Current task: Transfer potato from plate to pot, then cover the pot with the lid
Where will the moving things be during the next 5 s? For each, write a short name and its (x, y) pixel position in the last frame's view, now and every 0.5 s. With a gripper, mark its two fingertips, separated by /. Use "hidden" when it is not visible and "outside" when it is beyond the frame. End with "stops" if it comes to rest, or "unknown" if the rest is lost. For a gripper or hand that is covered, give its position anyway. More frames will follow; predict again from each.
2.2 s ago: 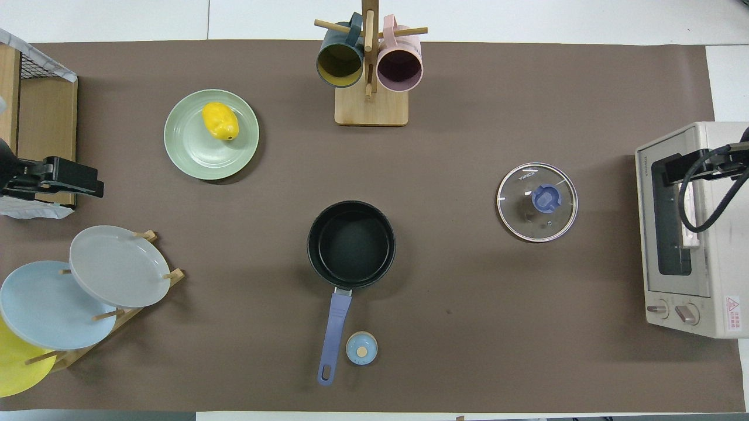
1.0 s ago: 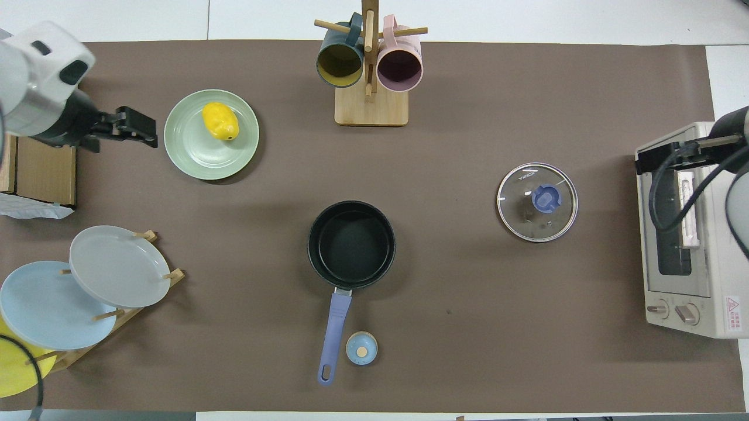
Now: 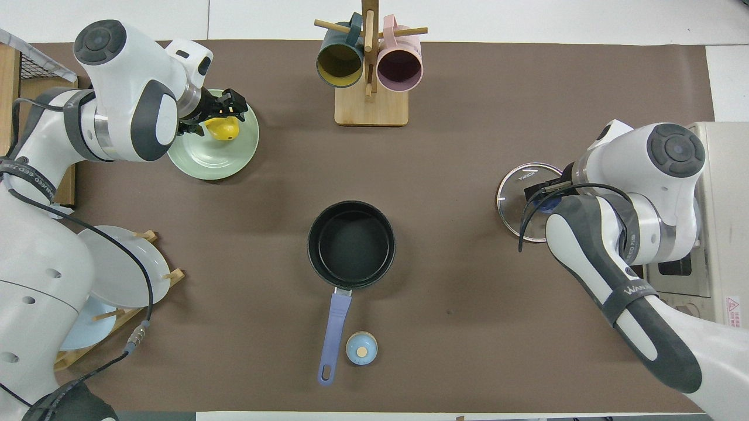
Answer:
yellow potato: (220, 120) (223, 123) (237, 117) (341, 220) hidden hidden hidden (341, 258) (341, 256) hidden hidden
glass lid with blue knob: (537, 202) (537, 202) (537, 202) (535, 203) (531, 194) (536, 186) (531, 180) (498, 180) (434, 191) (374, 213) (350, 230)
robot's left gripper: (239, 115)/(201, 129) (233, 120)/(208, 129) (246, 108)/(215, 117) (359, 213)/(327, 217) (370, 252)/(341, 255) (370, 262)/(342, 265) (371, 256)/(336, 259) (331, 207)/(280, 212) (164, 158)/(101, 165) (106, 167)/(42, 172) (102, 178)/(36, 182)
robot's right gripper: (572, 185)/(531, 194) (565, 189)/(525, 198) (558, 189)/(519, 199) (552, 194)/(525, 200) (551, 180)/(521, 188) (573, 166)/(539, 176) (551, 164)/(517, 175) (511, 165)/(477, 174) (439, 181)/(404, 188) (363, 210)/(331, 216) (365, 207)/(334, 212)

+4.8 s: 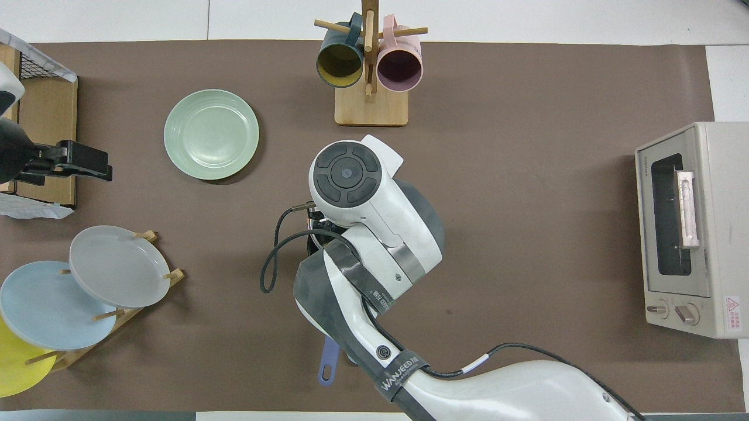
glass lid with blue knob: (352, 228) (348, 234) (349, 243) hidden hidden hidden hidden hidden (351, 243) (351, 243) hidden
robot's left gripper: (106, 171)/(41, 175) (103, 190)/(37, 193) stops
robot's right gripper: (365, 207)/(334, 212) (357, 218)/(326, 224) (366, 226)/(333, 232) (367, 230)/(335, 235) (368, 231)/(336, 236) (371, 235)/(339, 240) (371, 236)/(339, 241) (369, 235)/(337, 240) (365, 235)/(333, 240) (365, 235)/(334, 240) (380, 230)/(333, 236)

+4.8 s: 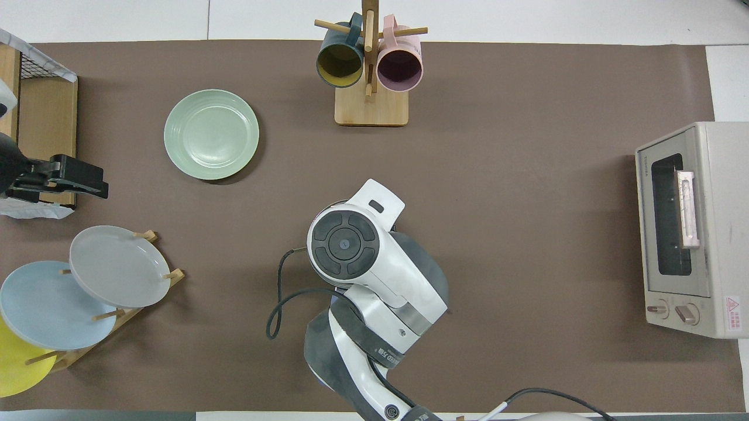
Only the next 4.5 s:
robot's right gripper: (371, 235)/(333, 241) (404, 195)/(351, 196) (456, 171)/(400, 173) (646, 154)/(580, 155) (696, 179)/(631, 183) (708, 179)/(642, 181) (706, 183)/(641, 186) (707, 180)/(643, 184) (713, 181)/(649, 183) (708, 177)/(644, 179)

